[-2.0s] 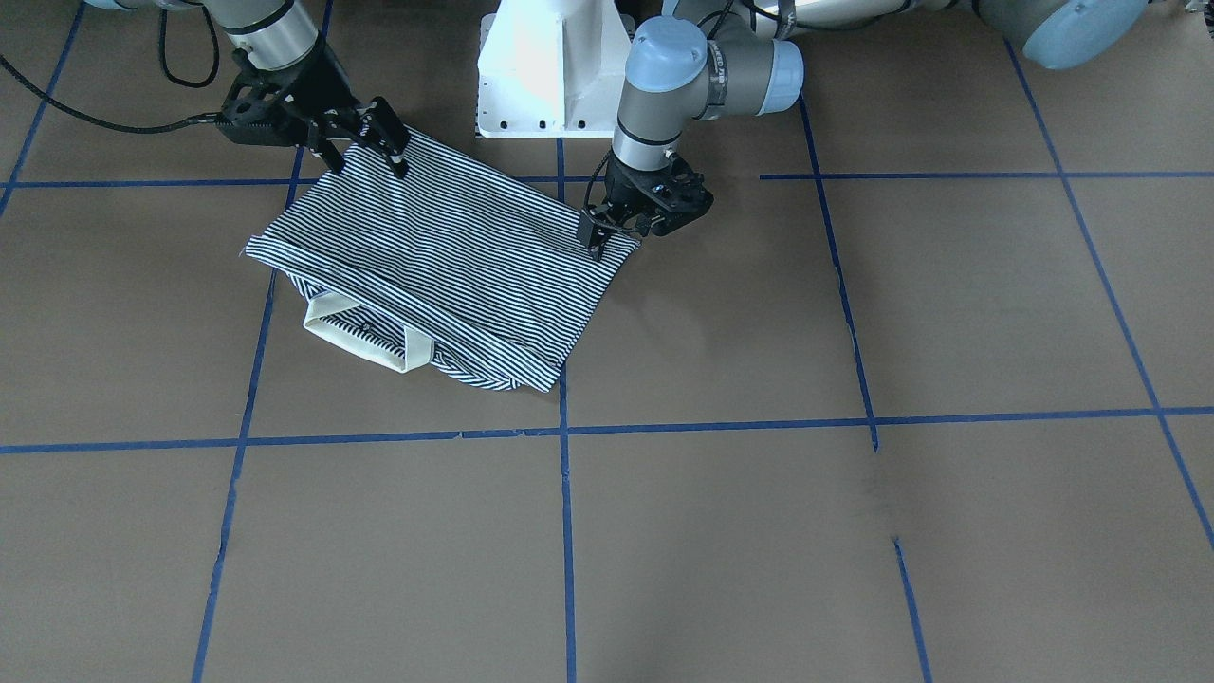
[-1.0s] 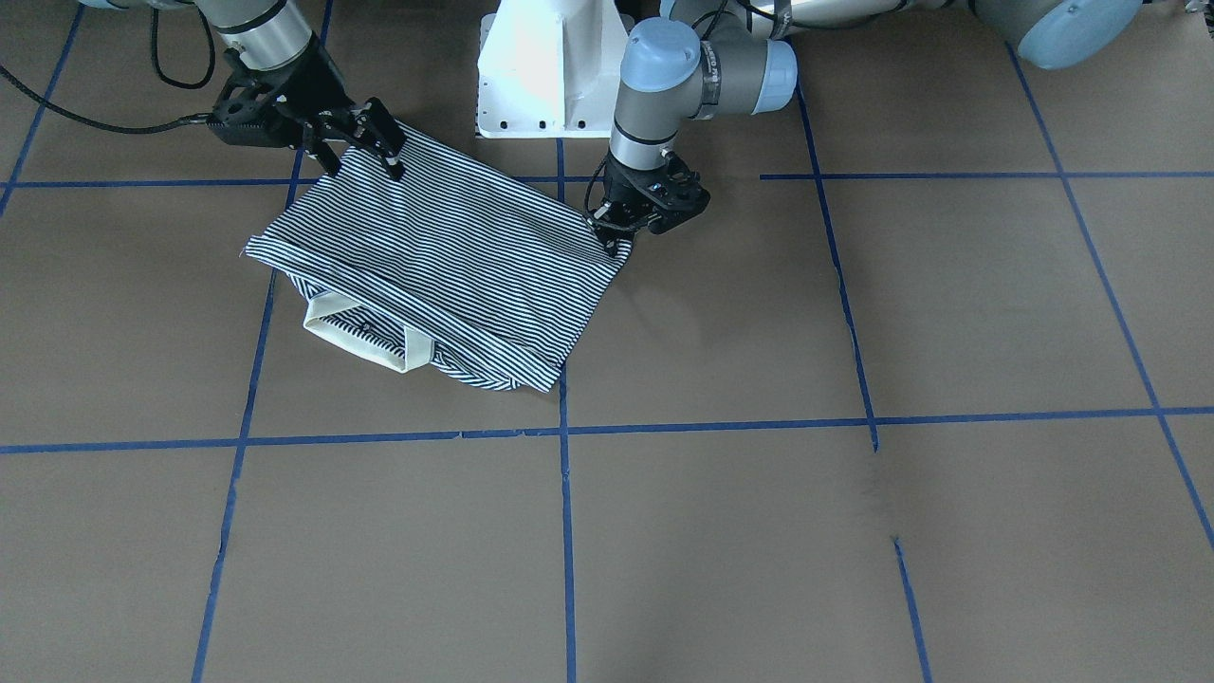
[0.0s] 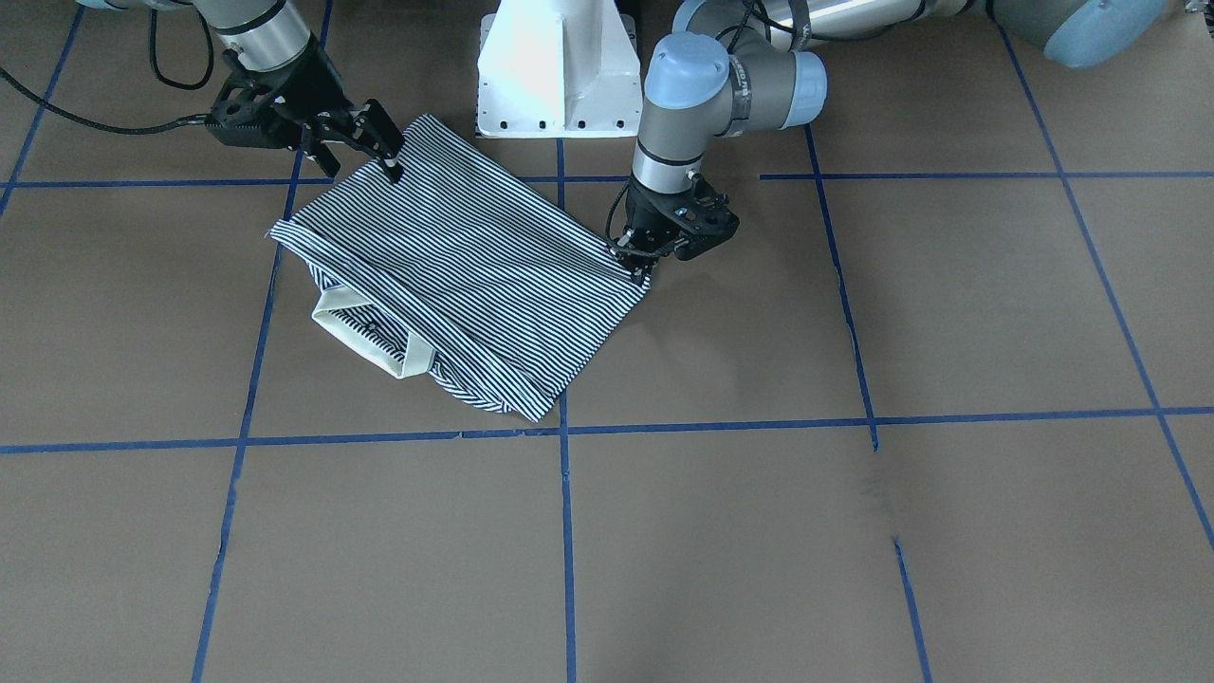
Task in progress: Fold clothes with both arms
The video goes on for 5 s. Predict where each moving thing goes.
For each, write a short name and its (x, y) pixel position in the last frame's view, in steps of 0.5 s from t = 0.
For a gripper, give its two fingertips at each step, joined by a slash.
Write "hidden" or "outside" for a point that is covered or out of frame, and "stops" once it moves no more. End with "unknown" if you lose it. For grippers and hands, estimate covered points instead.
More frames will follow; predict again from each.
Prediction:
black-and-white striped shirt: (457, 273) (493, 307) (529, 340) (545, 363) (555, 383) (560, 394) stops
robot's left gripper: (648, 296)/(647, 297) (687, 367)/(686, 368) (666, 443)/(665, 443) (674, 505)/(672, 506) (656, 534)/(654, 535) (679, 550)/(657, 555) (735, 528)/(663, 540) (774, 425)/(702, 433) (775, 354)/(703, 359) (775, 348)/(702, 353) (766, 345)/(695, 349)
robot's right gripper: (397, 181)/(339, 177) (398, 185)/(340, 180) (400, 186)/(342, 181) (406, 184)/(348, 181) (411, 184)/(353, 181) (412, 188)/(354, 184) (424, 211)/(364, 205) (472, 256)/(407, 246) (497, 263)/(431, 261) stops

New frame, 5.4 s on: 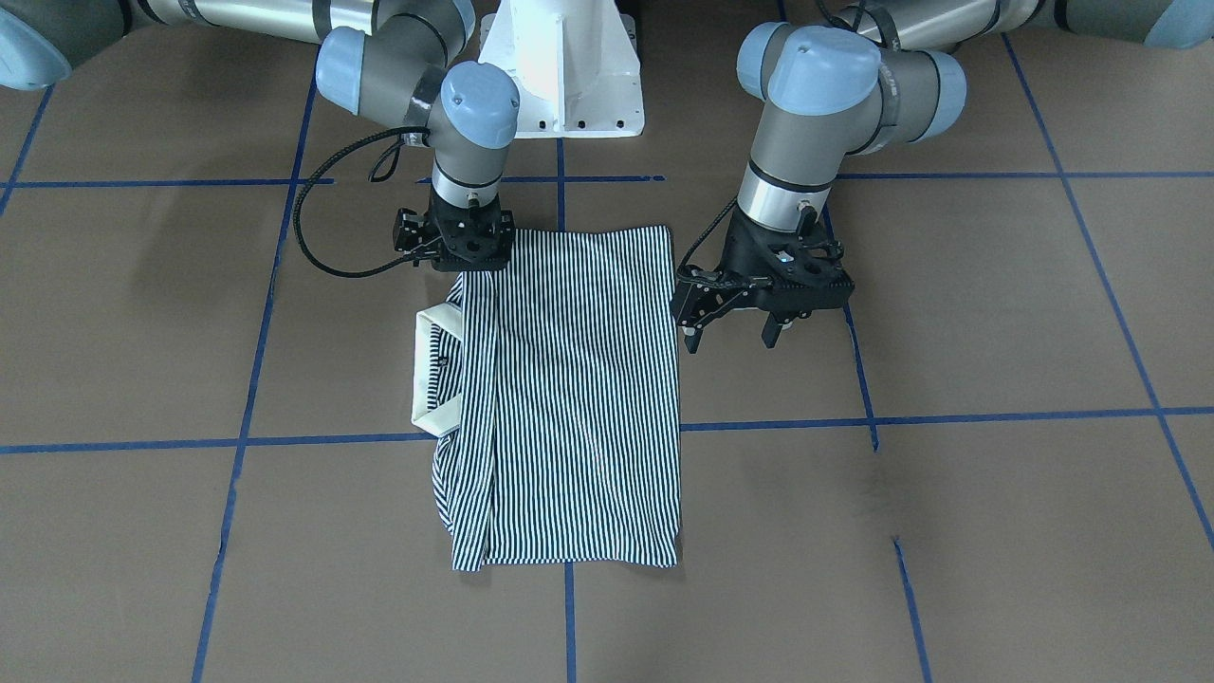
robot's right gripper: (480, 262)/(418, 264) (439, 266)/(373, 265) (442, 267)/(375, 269) (495, 295)/(429, 301) (488, 302)/(424, 307) (484, 303)/(420, 307) (467, 306)/(403, 309) (402, 302)/(333, 304) (422, 310)/(350, 314) (481, 336)/(415, 342) (478, 335)/(414, 341)

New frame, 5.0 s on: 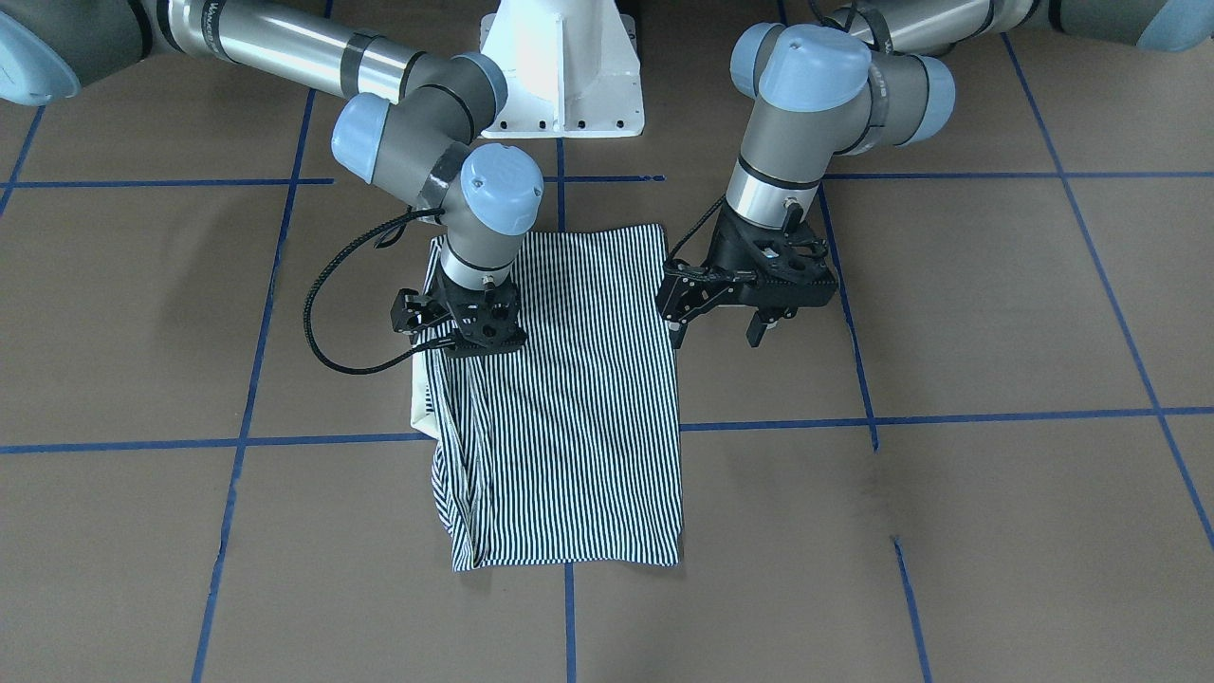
robot's left gripper: (747, 345)/(676, 345) (746, 346)/(675, 346) (744, 346)/(672, 346) (741, 345)/(670, 344) (755, 331)/(685, 331) (805, 323)/(734, 322) (813, 323)/(742, 323) (814, 324)/(743, 324) (812, 325)/(740, 324) (797, 305)/(728, 306) (713, 245)/(661, 267)
robot's right gripper: (479, 335)/(415, 341) (463, 341)/(397, 347) (412, 362)/(343, 368) (377, 379)/(300, 391) (442, 409)/(365, 423) (488, 452)/(413, 467) (495, 465)/(423, 479) (469, 478)/(396, 495) (321, 538)/(233, 568) (358, 490)/(272, 515) (414, 381)/(336, 389)

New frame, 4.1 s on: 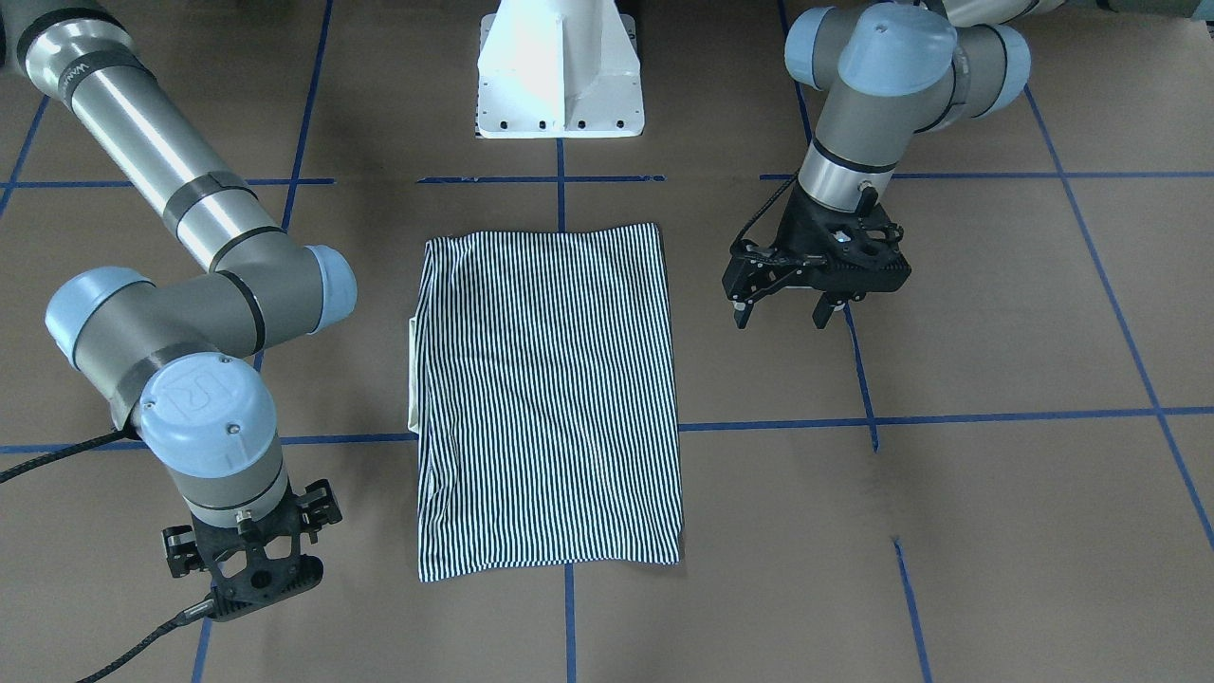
robot's left gripper: (813, 326)/(741, 324) (783, 293)/(717, 298) (703, 236)/(652, 261) (676, 227)/(630, 257) (668, 228)/(624, 258) (659, 233)/(629, 255) (640, 242)/(638, 243) (647, 242)/(645, 243) (647, 235)/(645, 236) (636, 220)/(634, 220) (634, 217)/(633, 218)
robot's right gripper: (313, 537)/(224, 569) (375, 466)/(291, 488) (418, 364)/(342, 368) (418, 319)/(345, 320) (418, 317)/(345, 317) (418, 317)/(346, 317) (418, 317)/(346, 317) (440, 299)/(371, 294) (485, 268)/(426, 248) (511, 239)/(463, 211) (508, 240)/(463, 210)

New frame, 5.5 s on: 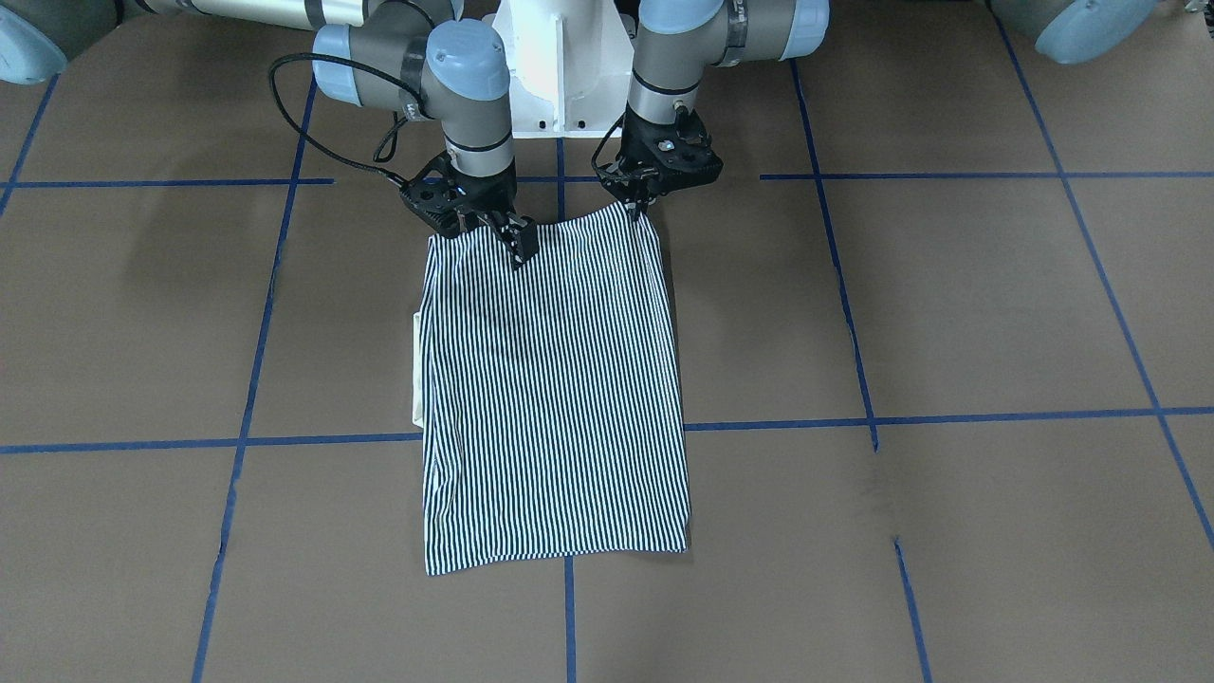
black-and-white striped shirt: (552, 389) (552, 387) (552, 386) (552, 383) (552, 370) (551, 351) (550, 332) (550, 331) (550, 349) (550, 367) (550, 385)
robot's left gripper: (635, 218)/(633, 218) (635, 218)/(633, 218) (634, 217)/(632, 217) (634, 216)/(632, 217) (633, 217)/(631, 217) (633, 212)/(631, 212) (643, 183)/(641, 184) (632, 167)/(631, 168) (637, 222)/(635, 222) (639, 265)/(637, 265) (656, 353)/(649, 356)
robot's right gripper: (517, 266)/(473, 232) (512, 263)/(469, 228) (511, 259)/(471, 226) (499, 249)/(490, 243) (495, 249)/(492, 248) (497, 237)/(495, 235) (506, 190)/(503, 189) (505, 196)/(503, 194) (500, 258)/(497, 257) (509, 317)/(506, 315) (513, 403)/(501, 396)

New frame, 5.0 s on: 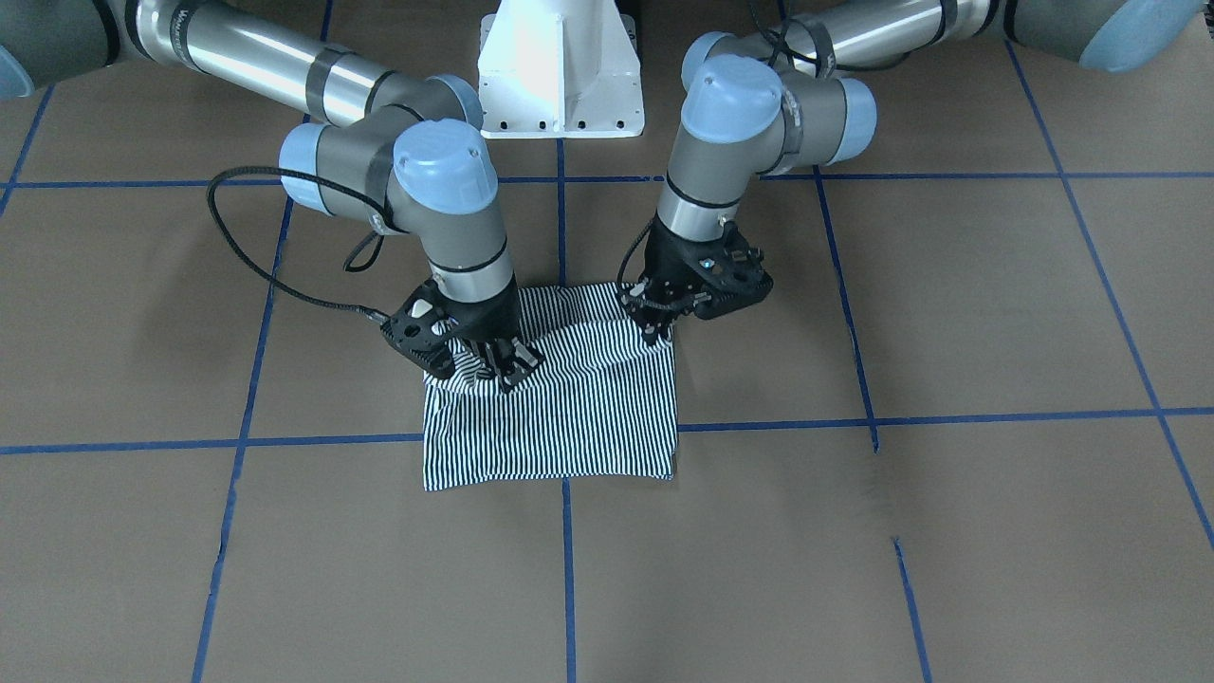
robot's left gripper: (652, 340)/(648, 342) (724, 442)/(679, 459) (759, 449)/(697, 470) (853, 451)/(788, 467) (881, 454)/(816, 469) (877, 452)/(811, 467) (867, 451)/(802, 465) (774, 417)/(709, 427) (700, 394)/(644, 401) (687, 407)/(646, 412) (671, 409)/(650, 412)
robot's right gripper: (511, 391)/(503, 386) (504, 493)/(455, 470) (504, 497)/(434, 477) (525, 418)/(450, 414) (510, 406)/(442, 411) (459, 439)/(387, 450) (395, 478)/(313, 493) (364, 488)/(273, 505) (339, 492)/(245, 506) (334, 494)/(241, 507) (329, 494)/(235, 507)

